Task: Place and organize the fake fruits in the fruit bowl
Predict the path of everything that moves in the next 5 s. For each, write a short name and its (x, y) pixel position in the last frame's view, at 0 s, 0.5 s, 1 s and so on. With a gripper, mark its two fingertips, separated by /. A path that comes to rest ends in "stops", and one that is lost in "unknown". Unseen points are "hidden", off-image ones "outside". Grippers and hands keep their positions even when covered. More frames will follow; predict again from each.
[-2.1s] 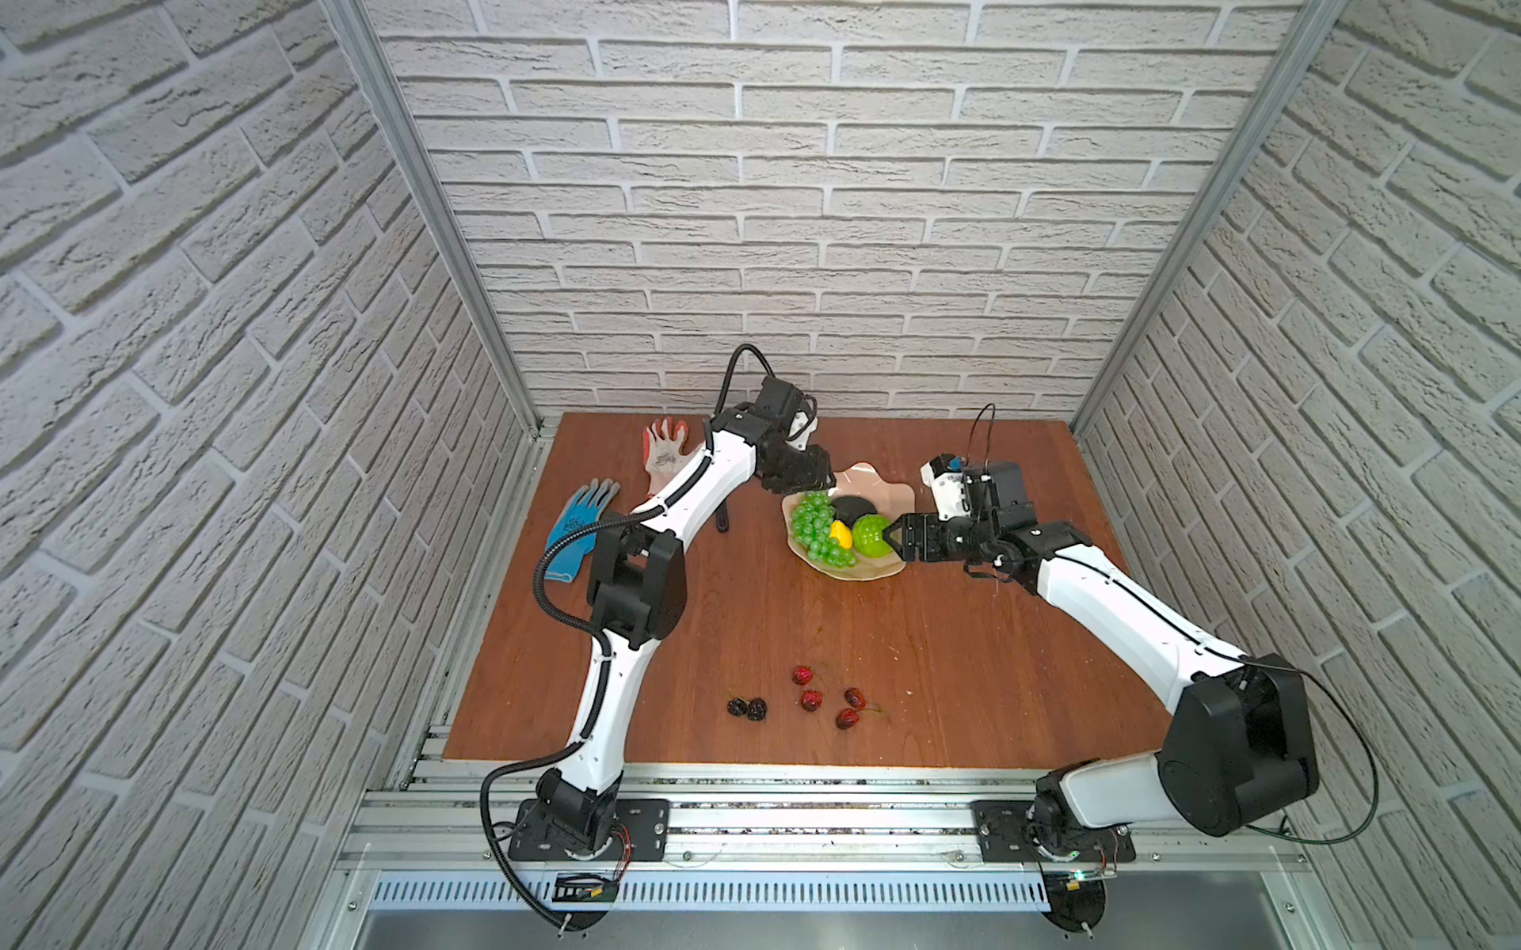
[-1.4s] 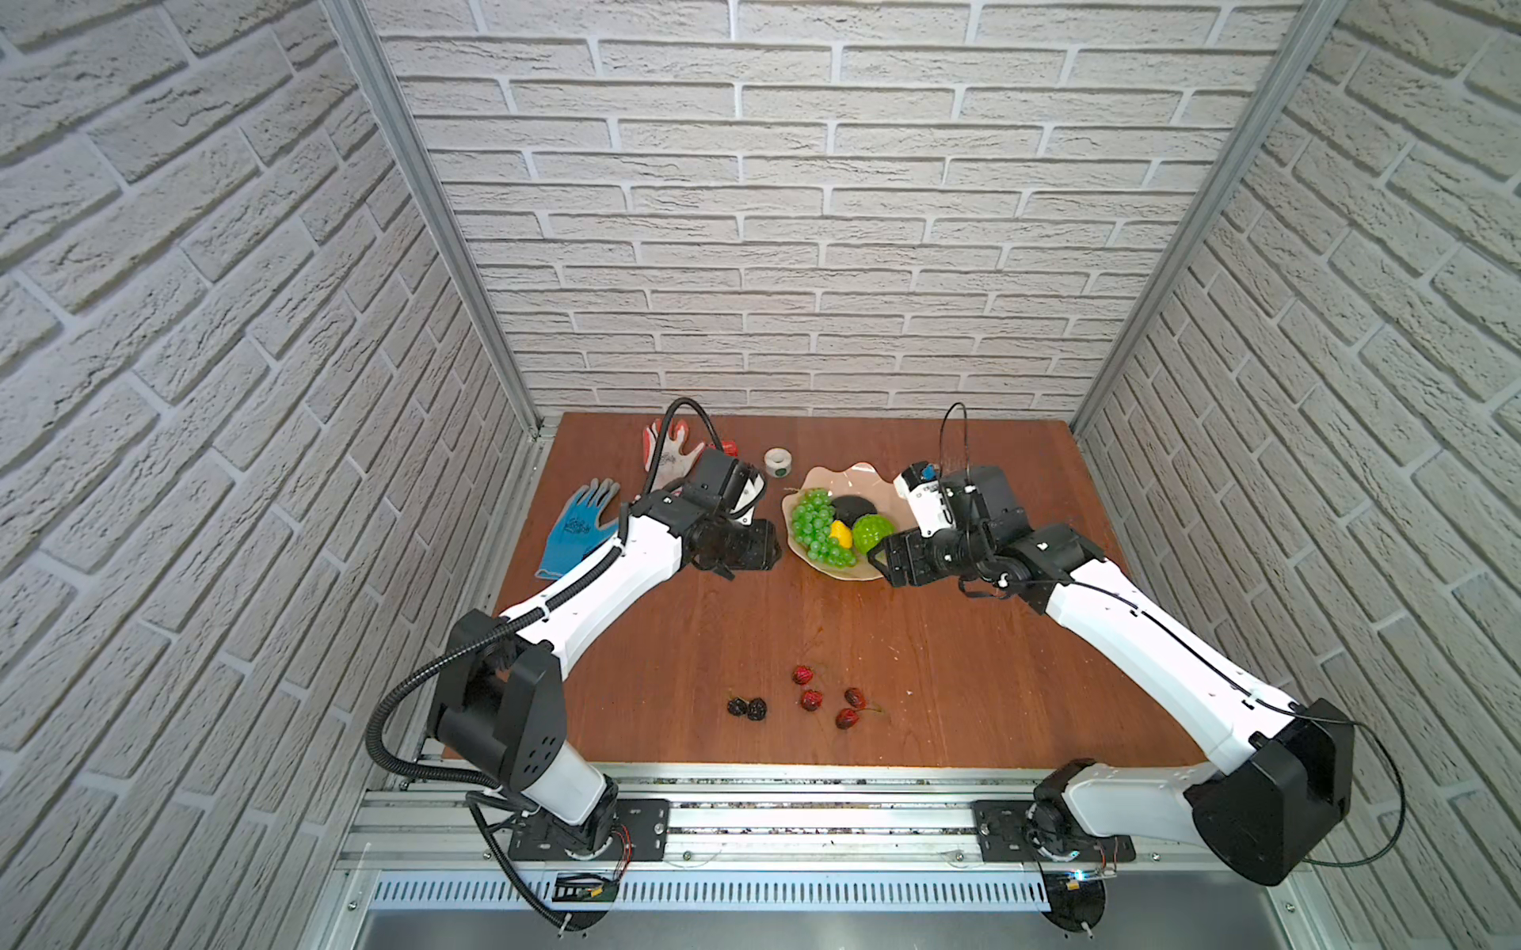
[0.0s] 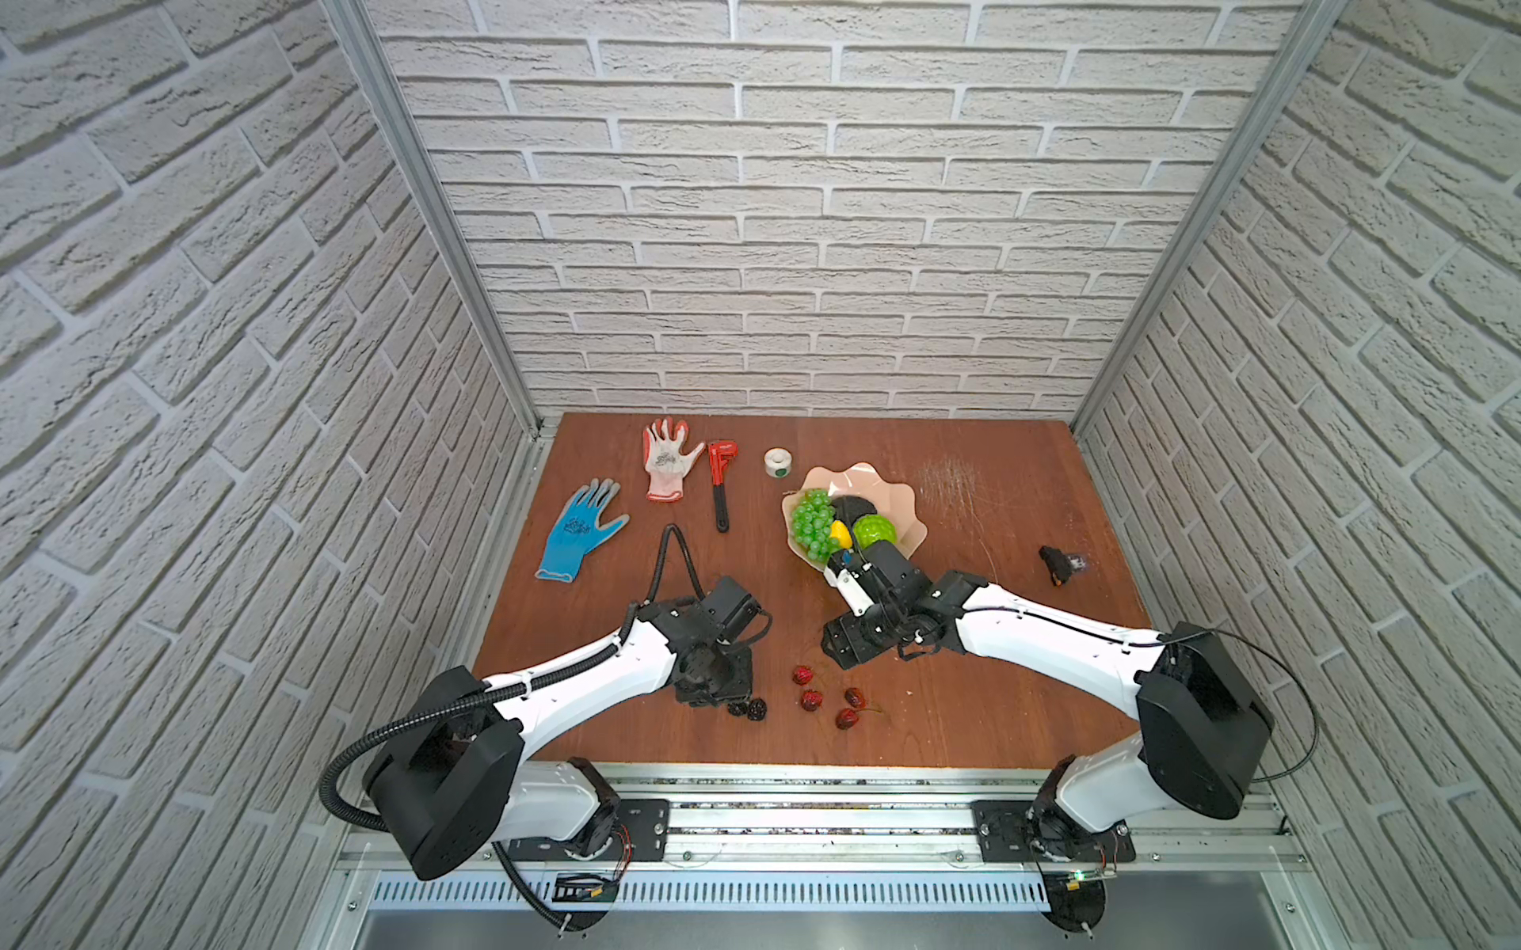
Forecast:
pair of black cherries: (746, 708) (751, 710) (740, 715) (746, 688) (775, 594) (837, 525) (844, 536) (851, 547) (858, 558) stops
robot's left gripper: (723, 696)/(747, 690) (733, 697)/(744, 693) (738, 696)/(739, 696) (745, 675)/(746, 675) (774, 569)/(775, 569) (837, 507)/(838, 506) (867, 522)/(867, 522) (859, 537)/(859, 537) (850, 541)/(853, 540) (842, 528)/(859, 526) (810, 529)/(831, 528)
robot's right gripper: (823, 645)/(860, 626) (822, 643)/(858, 624) (821, 641)/(857, 622) (821, 639)/(857, 620) (839, 585)/(878, 573) (899, 550)/(940, 551) (911, 559)/(950, 564) (907, 559)/(946, 565) (906, 559)/(945, 564) (907, 561)/(945, 566) (872, 606)/(910, 602)

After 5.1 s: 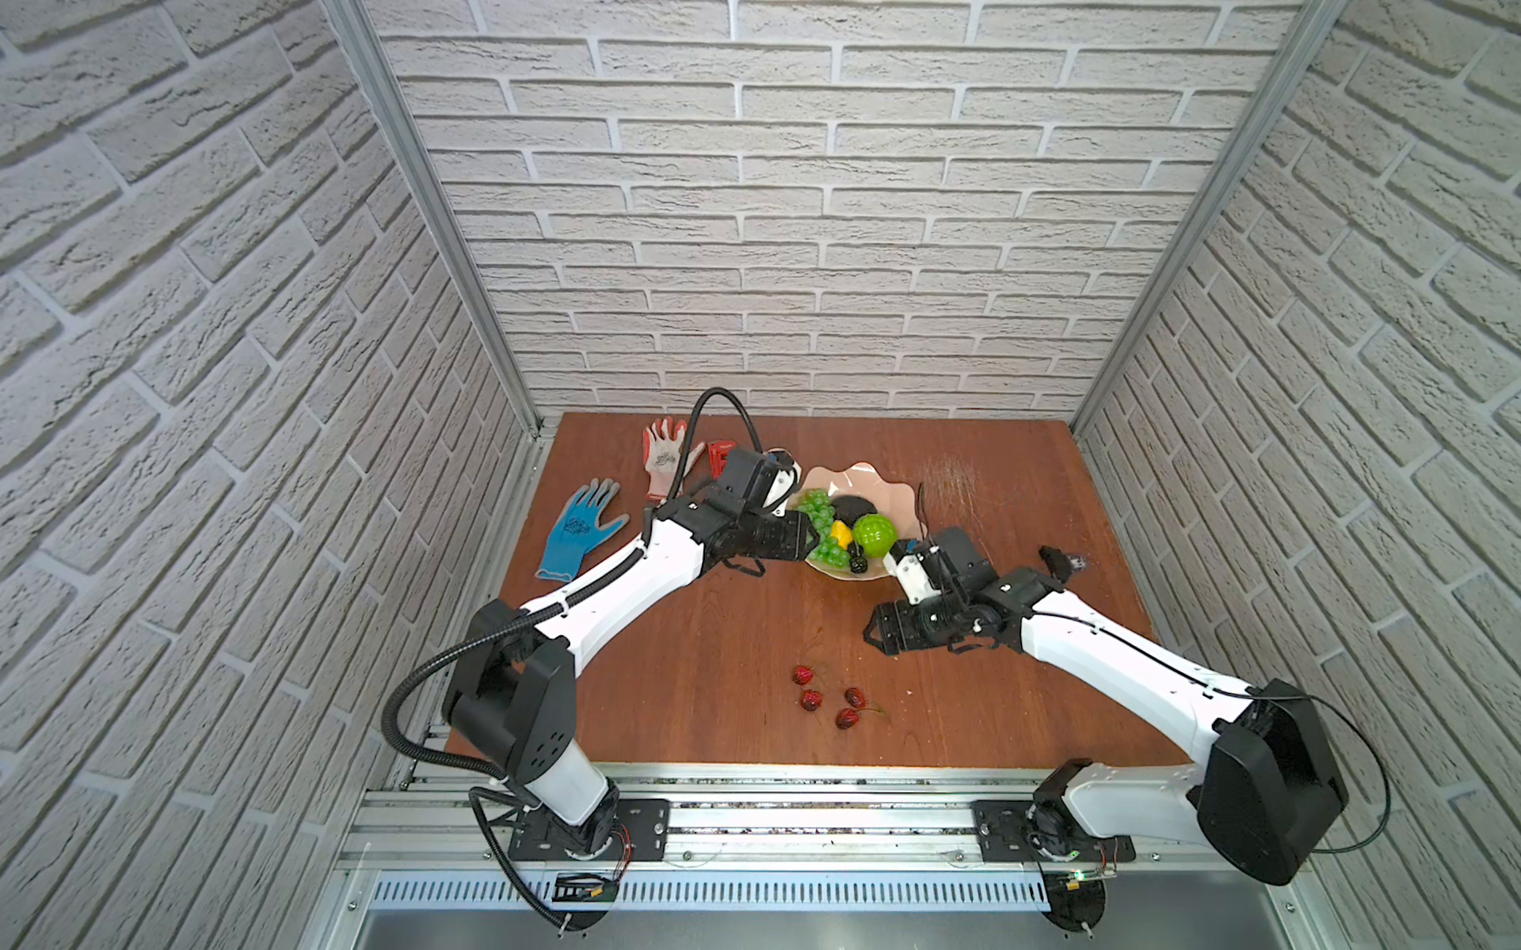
pair of red cherries: (851, 708) (851, 708) (851, 708) (844, 708) (837, 707) (829, 706) (822, 705) (815, 705) (813, 708) (825, 703) (859, 620)
robot's left gripper: (797, 540)/(818, 538) (773, 557)/(795, 555) (768, 554)/(790, 551) (768, 554)/(790, 552) (756, 554)/(778, 552) (752, 555)/(774, 553) (751, 553)/(774, 552) (747, 552)/(770, 551) (743, 553)/(766, 552) stops
robot's right gripper: (867, 632)/(905, 626) (868, 695)/(901, 699) (852, 699)/(877, 706) (853, 703)/(871, 710) (858, 708)/(867, 712) (851, 707)/(865, 715) (838, 708)/(850, 717) (835, 709)/(841, 715) (837, 709)/(838, 709) (850, 703)/(850, 703) (864, 627)/(865, 628)

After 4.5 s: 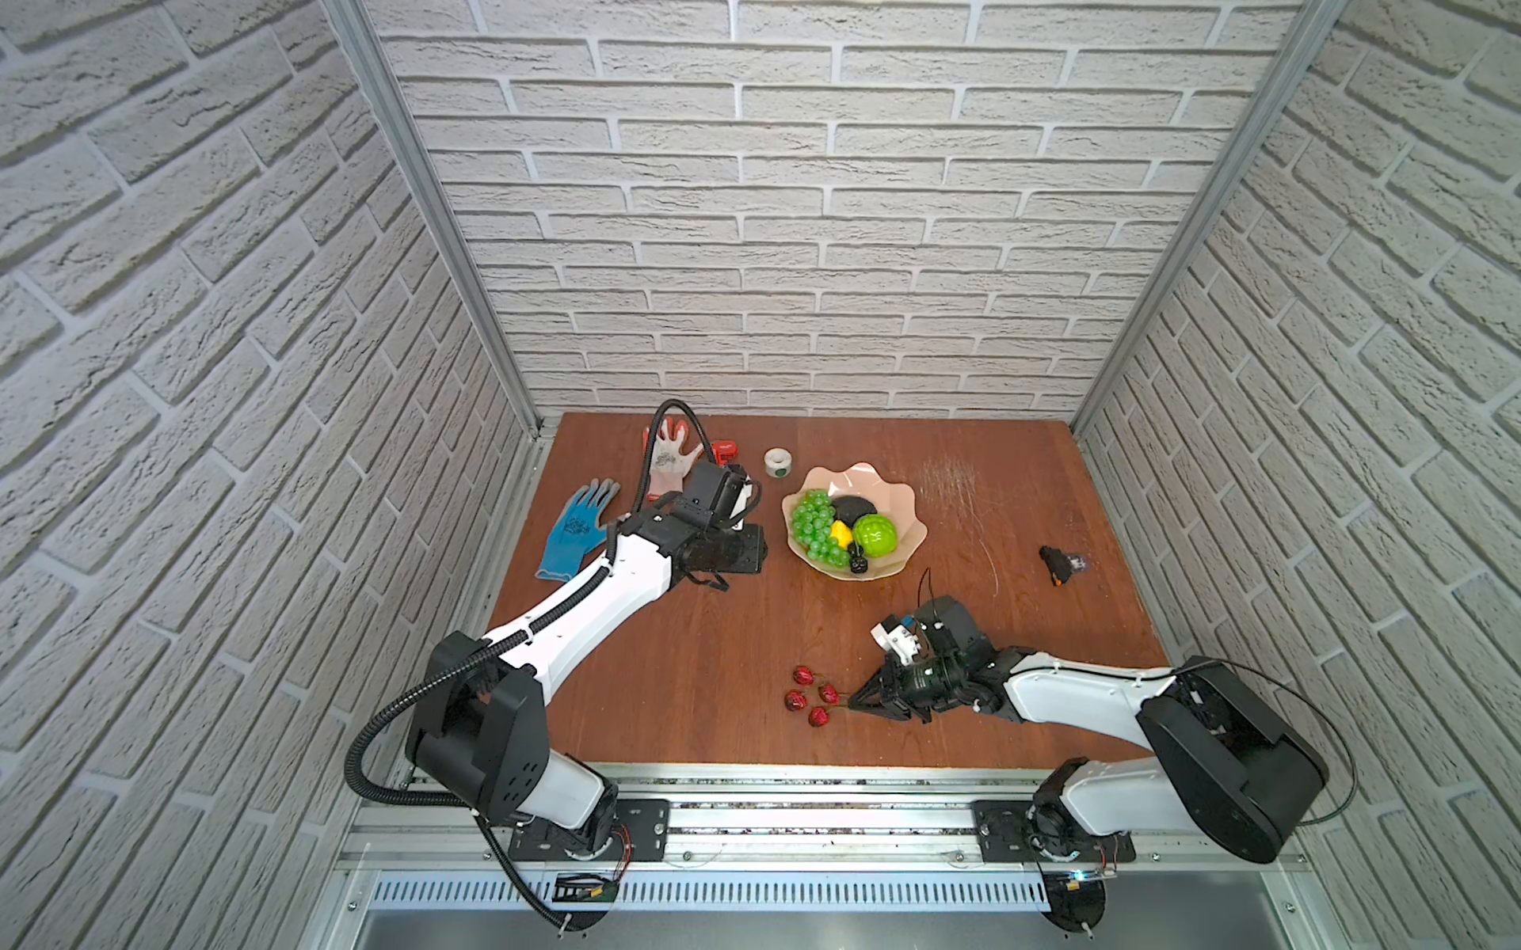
pair of red cherries: (825, 703) (859, 620) (894, 537) (900, 515) stops
robot's left gripper: (741, 552)/(764, 550) (736, 546)/(759, 544) (725, 540)/(750, 538) (721, 543)/(746, 541) (720, 546)/(745, 544) (720, 550)/(744, 548) (719, 550)/(744, 548) (717, 557)/(745, 553) (763, 611)/(792, 613) (795, 656)/(827, 667) (815, 666)/(840, 681)
robot's right gripper: (850, 703)/(850, 703) (864, 628)/(865, 628) (910, 525)/(910, 525) (927, 508)/(927, 509) (910, 506)/(910, 506) (904, 498)/(905, 498) (900, 503)/(904, 504) (899, 506)/(910, 509) (892, 501)/(905, 501) (899, 556)/(916, 556) (921, 581)/(942, 583)

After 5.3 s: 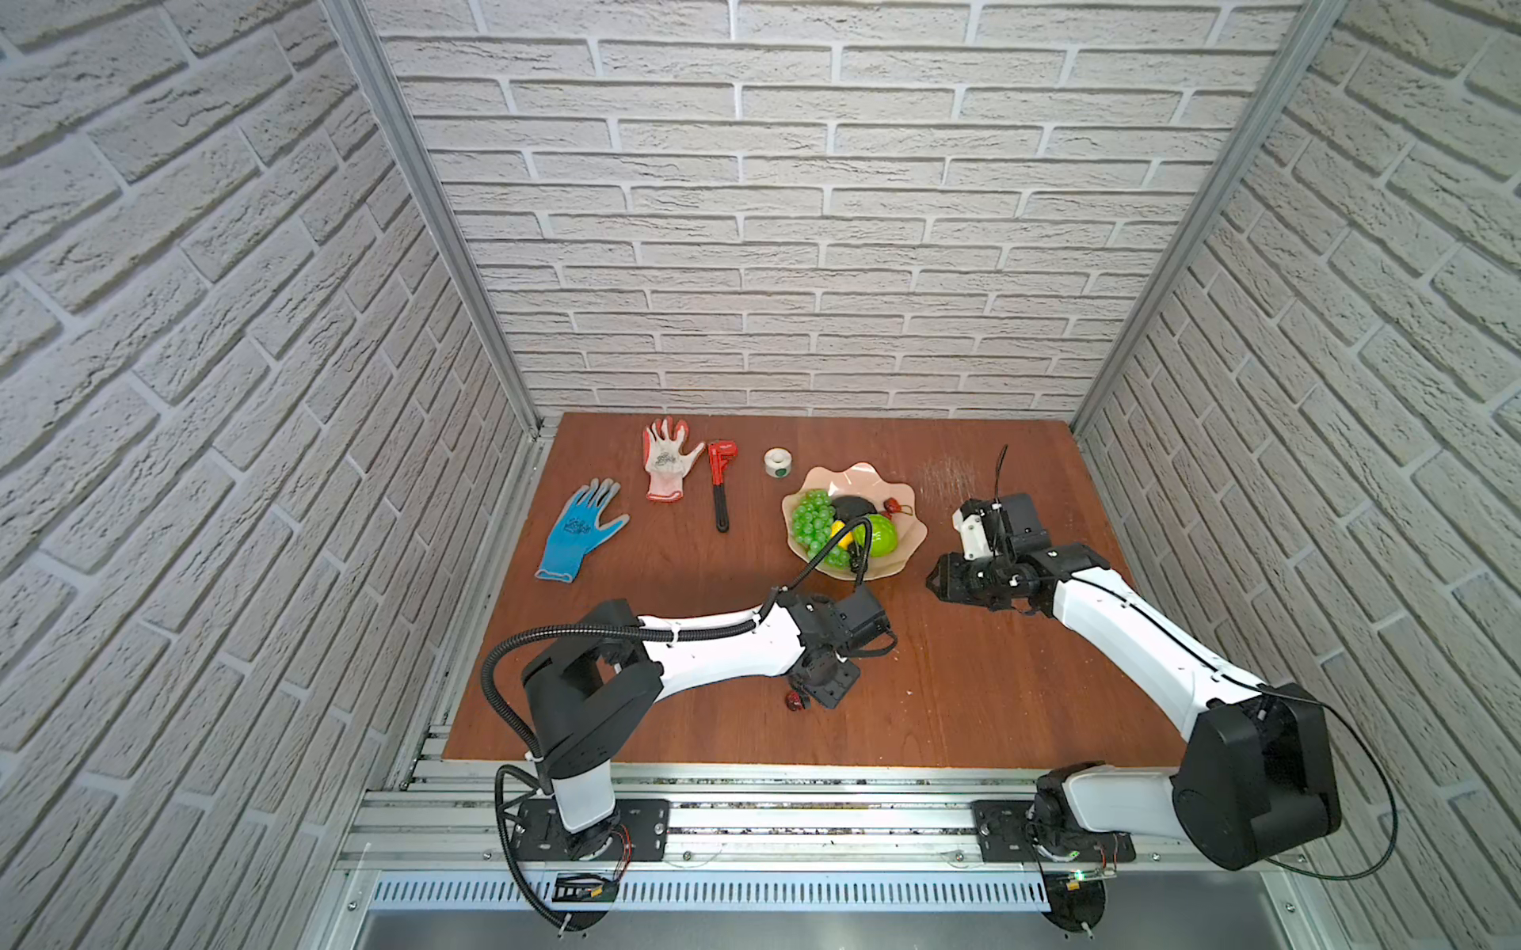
pair of red cherries: (799, 686) (799, 691) (799, 686) (799, 682) (822, 608) (884, 540) (905, 523) stops
robot's left gripper: (814, 672)/(833, 685) (814, 677)/(825, 685) (814, 678)/(817, 680) (813, 661)/(813, 661) (829, 576)/(829, 576) (895, 514)/(895, 514) (917, 503)/(918, 503) (914, 500)/(914, 500) (901, 500)/(919, 502) (851, 468)/(887, 469) (652, 497)/(707, 488)
robot's right gripper: (928, 579)/(951, 582) (925, 577)/(947, 580) (922, 575)/(943, 578) (919, 573)/(938, 576) (918, 570)/(935, 573) (922, 567)/(942, 570) (929, 564)/(949, 568) (935, 573)/(956, 577) (936, 572)/(956, 577) (941, 534)/(964, 537) (936, 477)/(991, 473)

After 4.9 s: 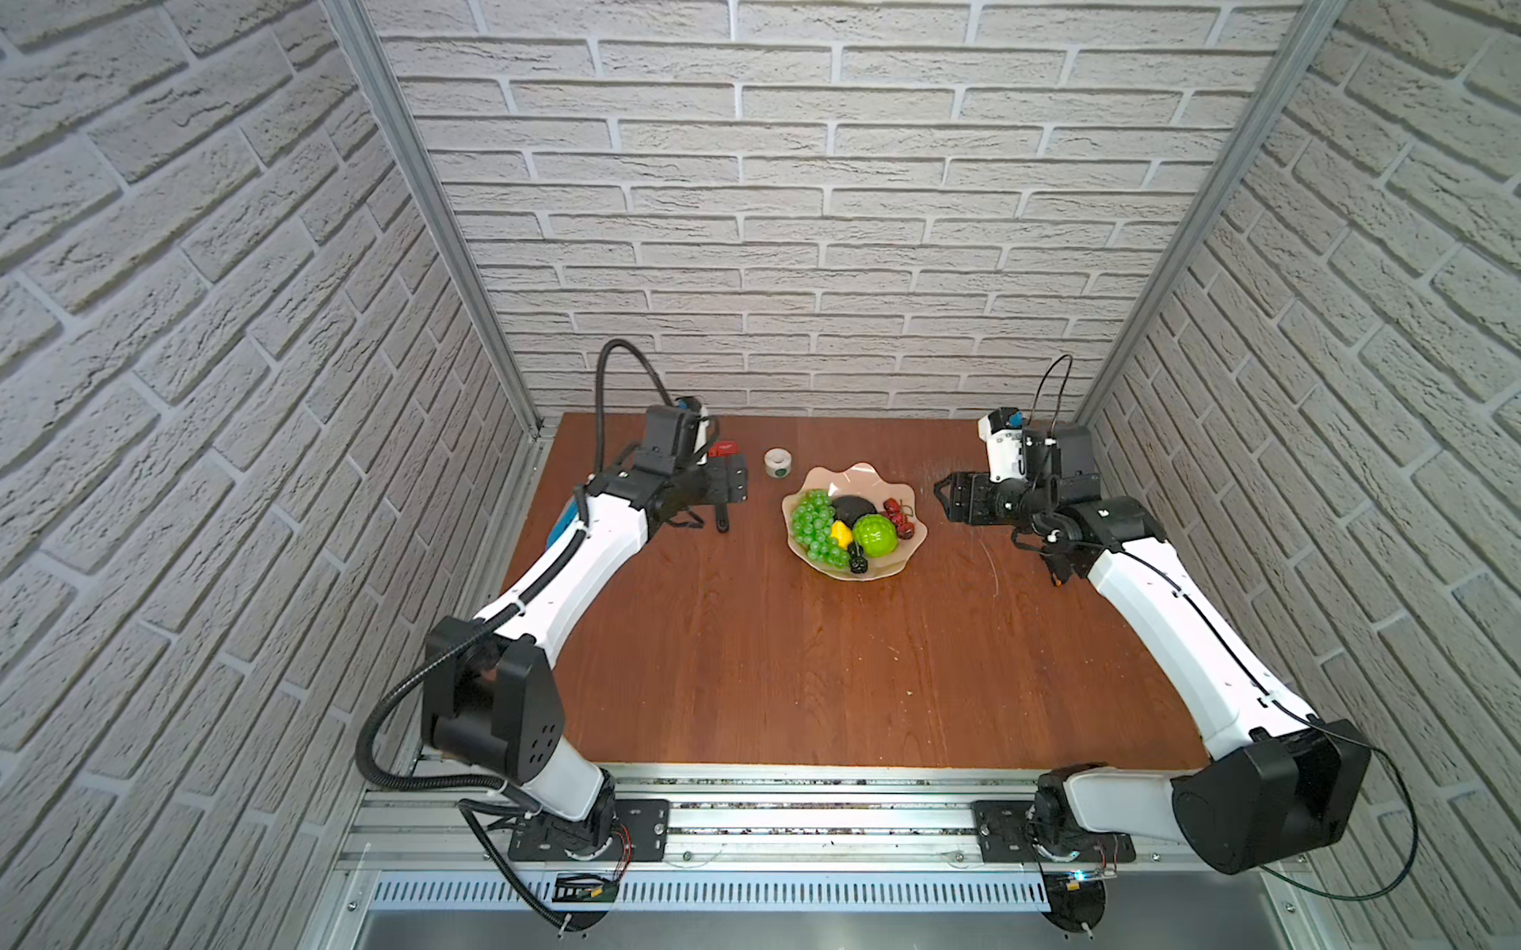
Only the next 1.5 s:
robot's left gripper: (689, 479)/(743, 470) (585, 561)/(642, 554) (574, 568)/(629, 559) (572, 563)/(626, 553)
robot's right gripper: (937, 484)/(979, 484) (961, 538)/(1020, 533) (957, 559)/(1012, 557) (950, 554)/(1003, 552)

